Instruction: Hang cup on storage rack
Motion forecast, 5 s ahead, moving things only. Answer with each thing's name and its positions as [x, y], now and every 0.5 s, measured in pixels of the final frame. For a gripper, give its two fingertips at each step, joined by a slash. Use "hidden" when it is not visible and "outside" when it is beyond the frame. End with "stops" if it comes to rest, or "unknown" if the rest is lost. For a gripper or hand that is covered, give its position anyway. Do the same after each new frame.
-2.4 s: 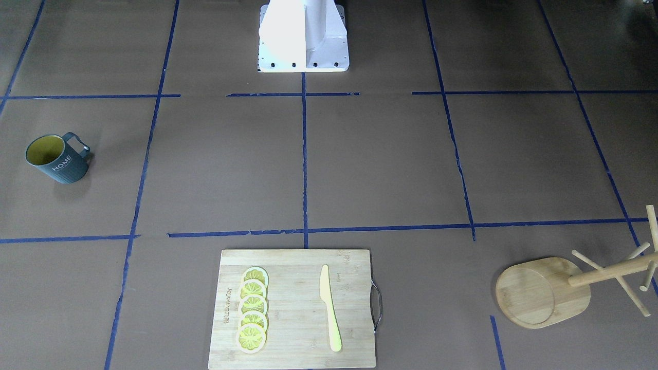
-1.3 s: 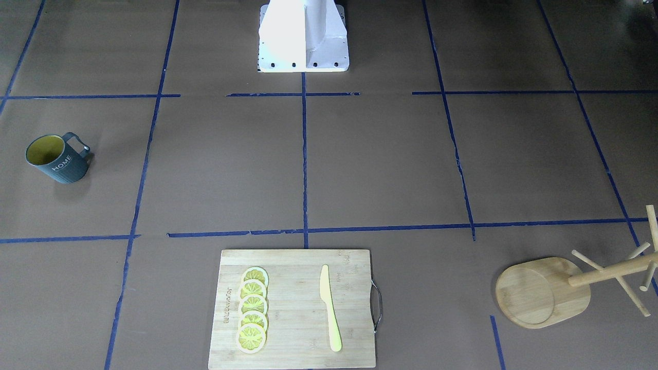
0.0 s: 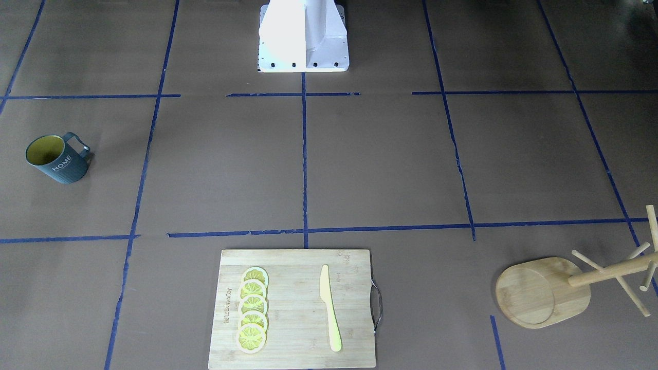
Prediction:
blue mug with yellow interior: [59, 158] [59, 158] [59, 158] [59, 158] [59, 158] [56, 157] [60, 152] [155, 148] [270, 149] [294, 152] [309, 155]
robot's right gripper: outside [14, 141]/outside [33, 147]/outside [44, 155]/[7, 156] [49, 157]/[19, 157] [35, 158]/[33, 158] [28, 147]/[27, 147] [131, 140]/[129, 140] [255, 137]/[253, 137] [288, 136]/[286, 135] [297, 143]/[296, 143]

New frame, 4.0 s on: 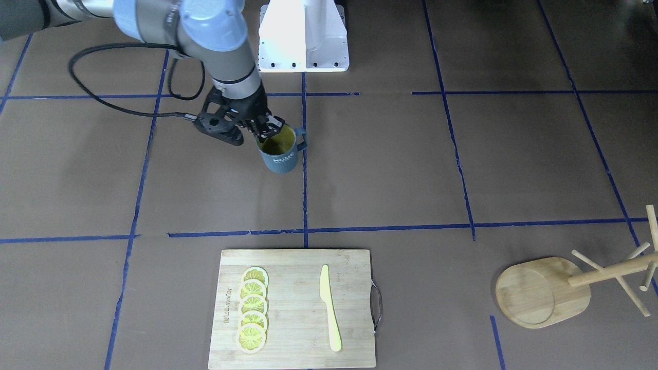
blue mug with yellow interior: [281, 149] [295, 152] [310, 156] [318, 157] stops
robot's left gripper: outside outside outside outside outside outside/[625, 90] [542, 113]/[505, 93] [429, 124]/[397, 97] [372, 147]/[347, 117] [356, 151]/[336, 121] [346, 147]/[328, 118]
robot's right gripper: [262, 137]/[260, 137] [289, 136]/[287, 135] [298, 144]/[296, 143] [308, 147]/[294, 142] [324, 143]/[290, 131] [302, 150]/[266, 137] [227, 173]/[189, 160] [132, 195]/[91, 184] [78, 202]/[33, 195] [68, 204]/[23, 197] [64, 205]/[20, 197]

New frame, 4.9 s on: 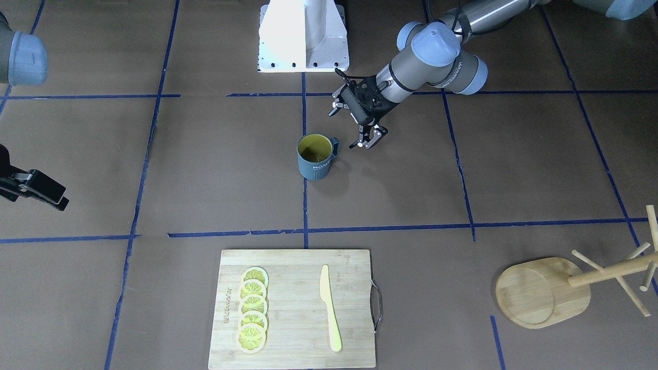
blue mug with yellow interior: [318, 157] [318, 158] [318, 158] [320, 160] [332, 167] [351, 181] [404, 218] [460, 243] [519, 259] [573, 276] [618, 291]
robot's left gripper: [348, 145]/[329, 116] [341, 155]/[322, 126] [340, 158]/[321, 133] [330, 149]/[325, 143] [330, 147]/[324, 141] [355, 167]/[347, 161] [393, 195]/[385, 192] [429, 224]/[425, 224] [480, 240]/[482, 240] [547, 246]/[556, 247] [602, 259]/[617, 261]
robot's right gripper: [65, 205]/[20, 197] [64, 205]/[19, 198] [63, 206]/[18, 198] [59, 206]/[14, 198] [25, 205]/outside outside outside outside stops

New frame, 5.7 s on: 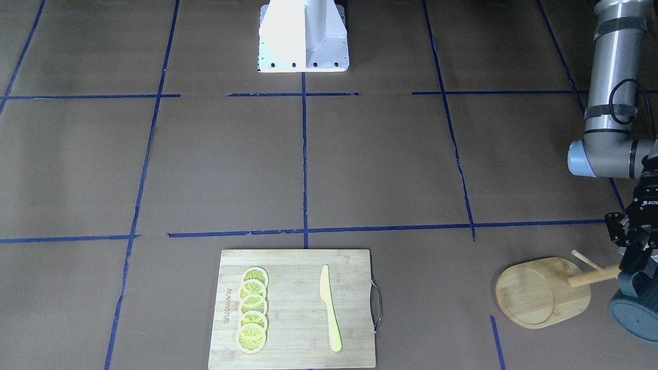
blue mug with yellow interior: [644, 305] [641, 309] [639, 314] [640, 316] [641, 318] [639, 317] [635, 312] [636, 304] [636, 295] [632, 287] [625, 280]
robot's left gripper: [621, 277]/[636, 279] [619, 279]/[634, 281] [618, 284]/[634, 286] [620, 290]/[635, 292] [620, 292]/[634, 295] [617, 292]/[632, 295] [613, 289]/[626, 292] [612, 285]/[626, 288] [615, 272]/[628, 274] [609, 266]/[621, 268] [595, 260]/[607, 262]

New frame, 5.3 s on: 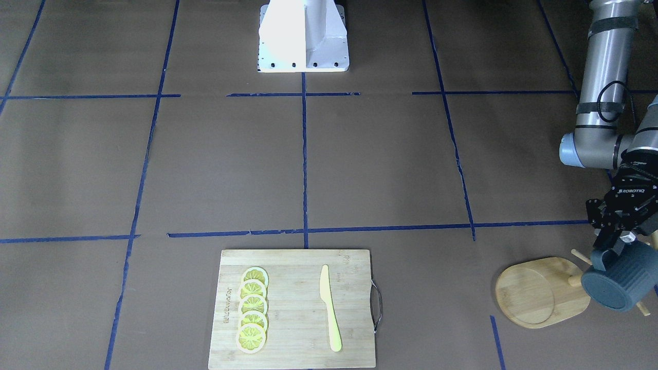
blue mug with yellow interior: [621, 275] [622, 274] [622, 273] [623, 273] [624, 277] [625, 282] [626, 287] stops
robot's left gripper: [594, 254]/[606, 256] [594, 251]/[606, 253] [595, 252]/[607, 254] [595, 252]/[607, 254] [594, 252]/[609, 255] [591, 246]/[642, 253] [604, 233]/outside [622, 195]/outside outside outside outside

